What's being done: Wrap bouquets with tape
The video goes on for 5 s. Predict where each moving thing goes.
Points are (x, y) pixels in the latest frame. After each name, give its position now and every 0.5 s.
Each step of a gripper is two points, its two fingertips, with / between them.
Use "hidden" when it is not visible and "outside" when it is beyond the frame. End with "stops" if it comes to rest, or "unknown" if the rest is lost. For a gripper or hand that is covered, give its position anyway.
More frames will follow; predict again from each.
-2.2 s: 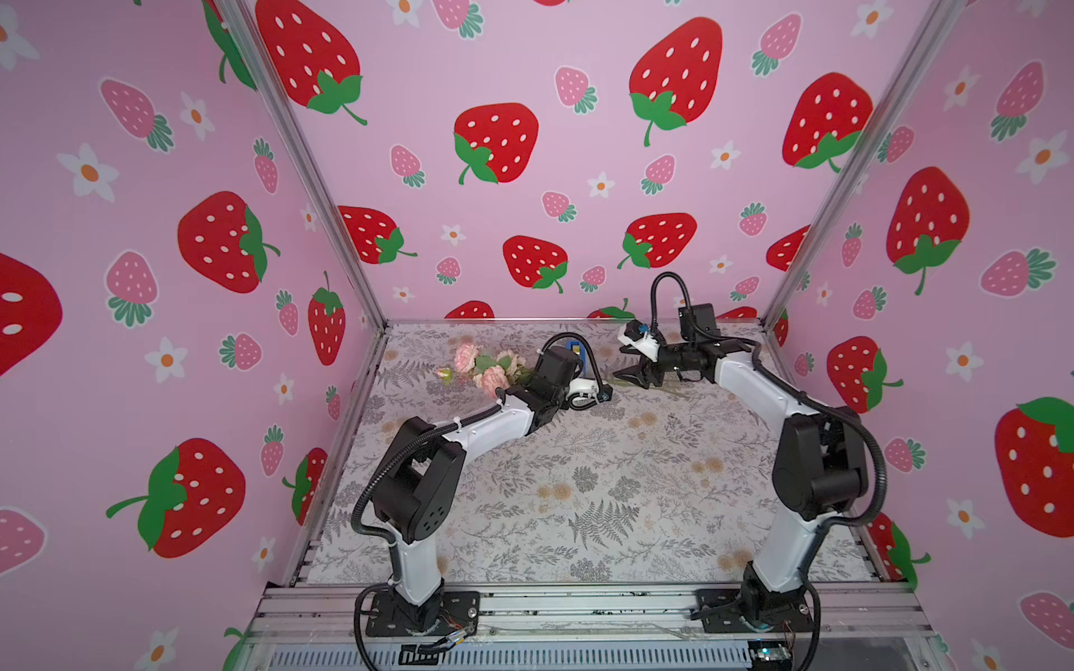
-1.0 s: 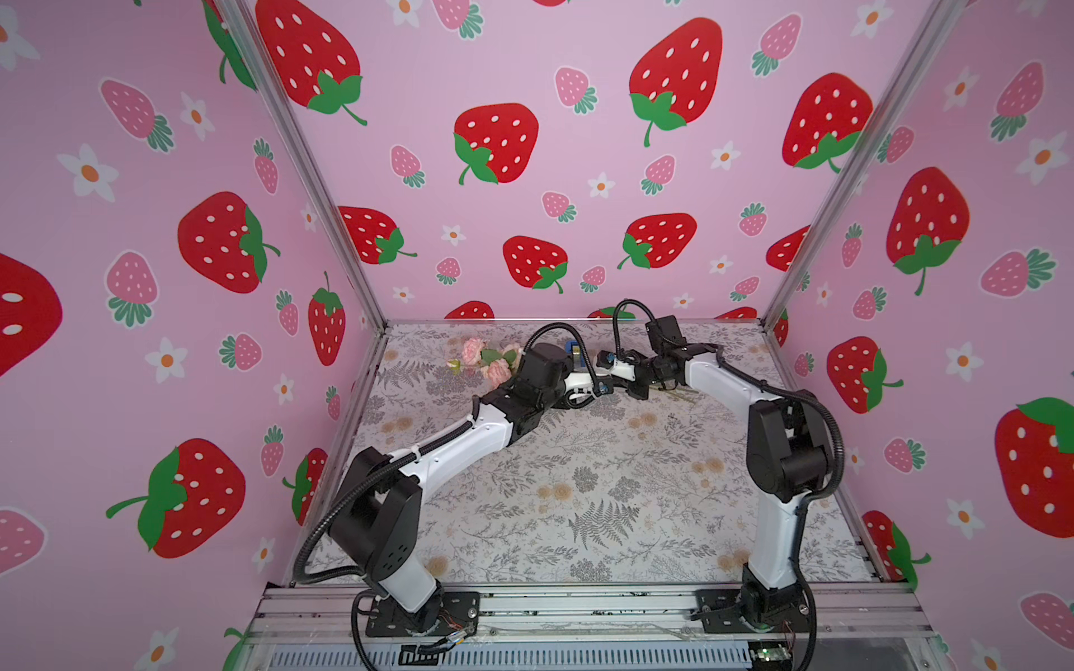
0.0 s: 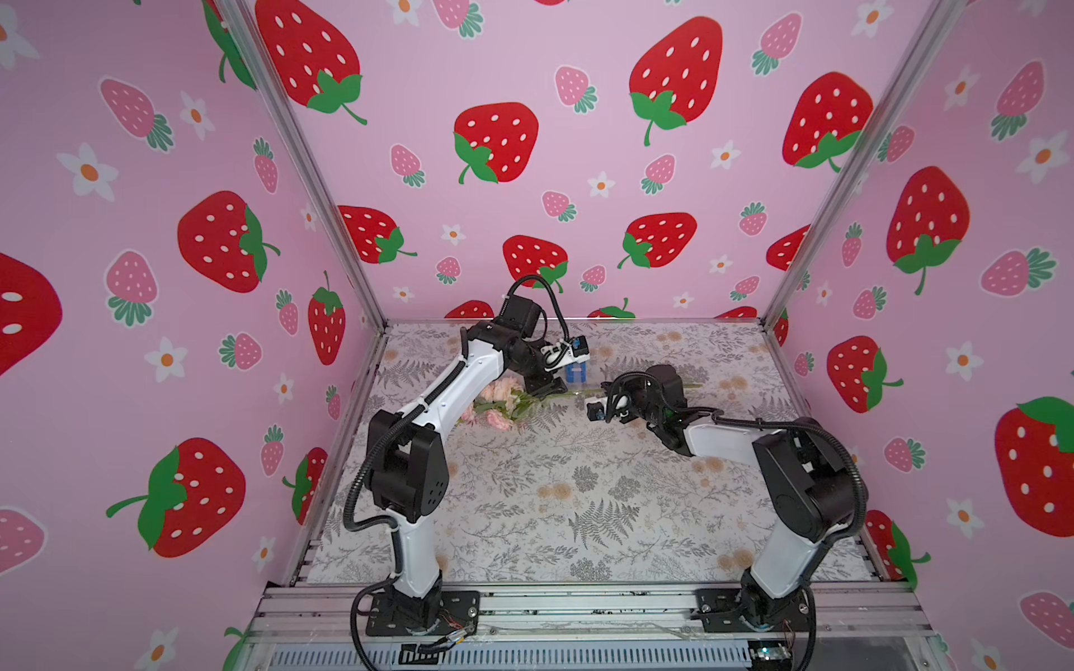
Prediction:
pink flower bouquet: (574, 394) (574, 391) (571, 393) (571, 393) (571, 394) (564, 393) (567, 411) stops
robot's left gripper: (562, 370)/(566, 392) (561, 381)/(565, 401) (563, 386)/(566, 399) (564, 391)/(565, 401) (559, 400)/(559, 403) (557, 393)/(557, 397) (563, 414)/(563, 418) stops
robot's right gripper: (602, 386)/(602, 384) (601, 381)/(601, 379) (601, 384)/(601, 382) (601, 383)/(600, 381) (604, 393)/(607, 372) (639, 338)/(671, 314) (631, 329)/(650, 327) (597, 369)/(610, 374) (578, 374)/(587, 380) (577, 376)/(583, 381) (576, 378)/(576, 378)

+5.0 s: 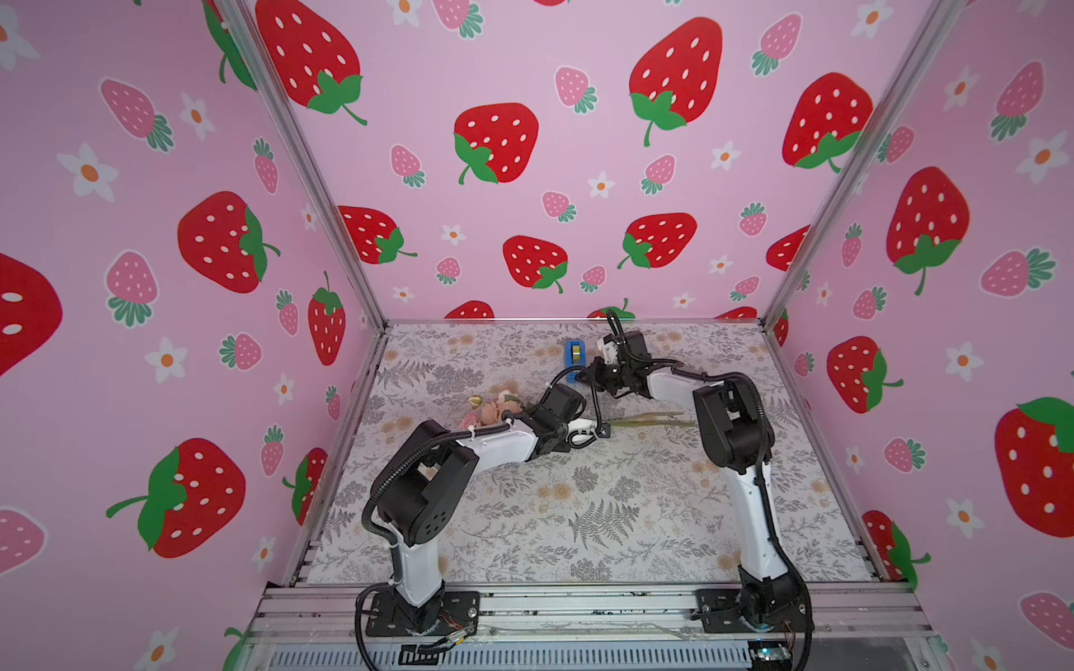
pink flower bouquet: (567, 418) (567, 416) (567, 415) (577, 417) (570, 409) (566, 400) (564, 379) (571, 335) (564, 312) (559, 310) (564, 303)
robot's left gripper: (566, 422)/(566, 425) (565, 420)/(565, 423) (566, 415)/(566, 419) (570, 417)/(569, 422) (560, 408)/(558, 412) (563, 391)/(561, 395) (564, 375)/(557, 389) (549, 343)/(566, 391) (532, 362)/(552, 392) (554, 358)/(568, 387) (565, 364)/(571, 381)
robot's right gripper: (576, 378)/(576, 378) (579, 378)/(579, 378) (581, 385)/(589, 388) (631, 317)/(652, 317) (630, 382)/(647, 368) (611, 438)/(625, 414) (606, 426)/(607, 425) (614, 387)/(615, 386) (618, 378)/(619, 377) stops

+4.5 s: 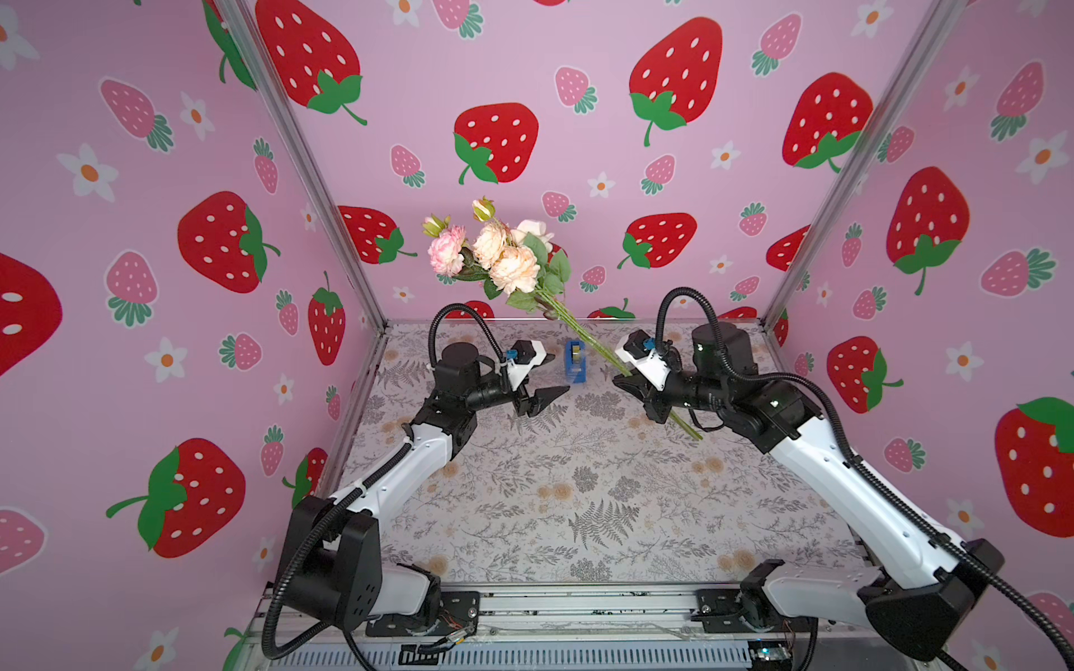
pink flower bouquet: (559, 310) (564, 303) (572, 301) (576, 314) (574, 319) (577, 324) (579, 325) (579, 325) (576, 311) (571, 307) (568, 308)
robot's left gripper: (554, 358)/(568, 387) (565, 364)/(571, 381) (567, 384)/(567, 385) (575, 375)/(575, 376) (592, 323)/(592, 323) (614, 306)/(614, 307) (625, 291)/(642, 320) (606, 245)/(639, 258) (523, 336)/(556, 327) (556, 347)/(579, 337) (573, 334)/(587, 326)
robot's right gripper: (615, 381)/(616, 379) (616, 375)/(617, 374) (619, 364)/(620, 363) (619, 366)/(621, 365) (613, 377)/(614, 375) (607, 384)/(608, 383) (606, 385)/(607, 384) (597, 391)/(598, 390) (586, 377)/(587, 376) stops

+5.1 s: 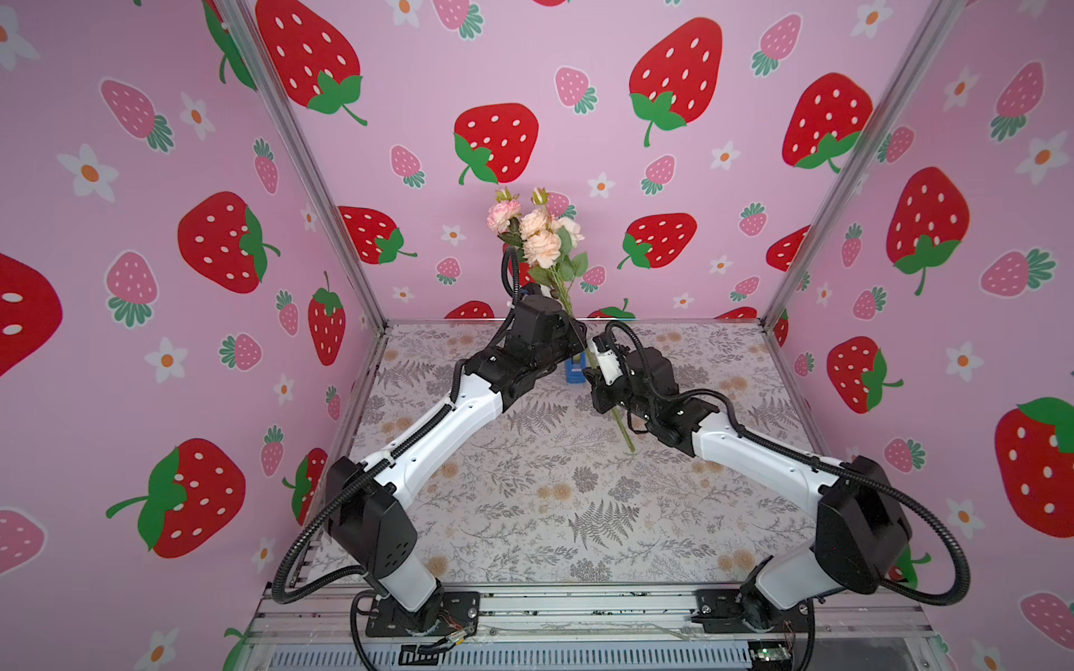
pink flower bouquet: (567, 309) (561, 301) (579, 261) (563, 247) (542, 264) (556, 257) (572, 245) (558, 244) (561, 250) (597, 248) (590, 250)
robot's left gripper: (573, 333)/(586, 326) (576, 321)/(579, 319) (596, 292)/(597, 292) (578, 296)/(594, 293) (574, 297)/(577, 295) (585, 290)/(587, 290) (597, 287)/(605, 287) (575, 283)/(586, 281) (583, 284)/(584, 284) (612, 287)/(612, 288) (596, 292)/(600, 292)
robot's right gripper: (584, 371)/(585, 371) (575, 374)/(602, 357) (573, 375)/(580, 367) (595, 356)/(597, 355) (605, 349)/(606, 348) (585, 352)/(619, 330) (586, 351)/(589, 350) (600, 338)/(603, 337) (590, 341)/(614, 330) (598, 335)/(603, 332) (605, 329)/(607, 329)

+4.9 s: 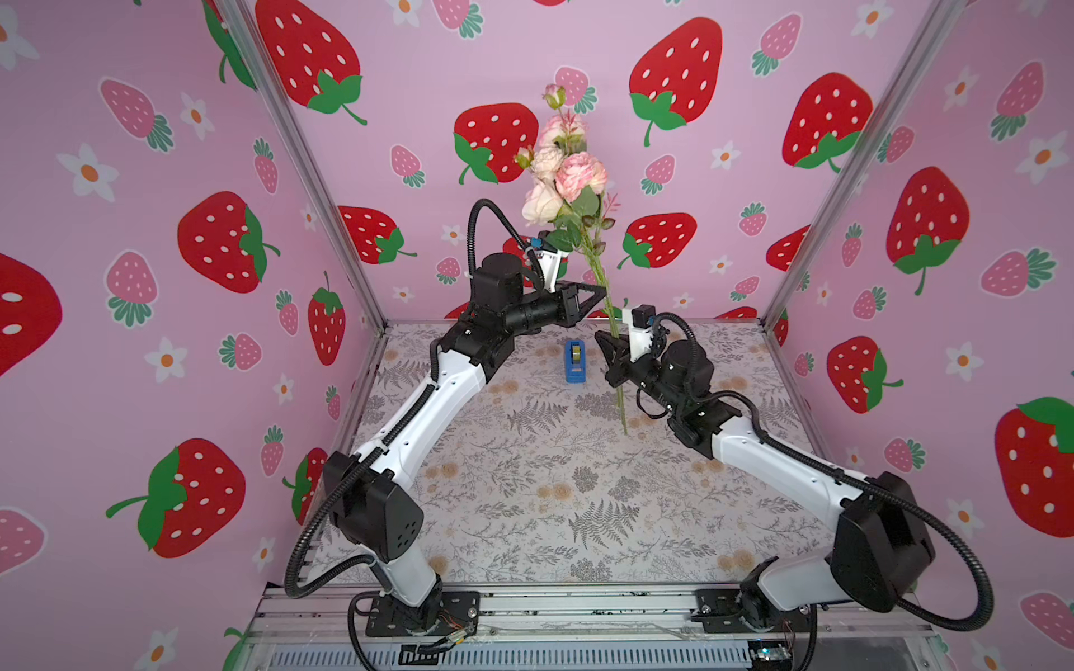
pink flower bouquet: (591, 250) (589, 253) (586, 255) (583, 256) (597, 255) (629, 266) (641, 362) (645, 401) (653, 408) stops
robot's left gripper: (601, 290)/(604, 290) (577, 294)/(603, 290) (599, 286)/(608, 283) (600, 280)/(603, 279) (609, 277)/(612, 277) (578, 296)/(604, 300) (507, 385)/(539, 384) (453, 420)/(489, 411) (410, 429)/(449, 414) (399, 425)/(440, 413) (409, 424)/(448, 414)
robot's right gripper: (600, 332)/(602, 331) (618, 323)/(620, 322) (611, 329)/(612, 328) (594, 334)/(628, 322) (589, 339)/(604, 331) (607, 346)/(608, 345) (643, 417)/(644, 417) (642, 447)/(654, 446) (638, 424)/(670, 420) (681, 376)/(717, 374) (706, 390)/(742, 390)

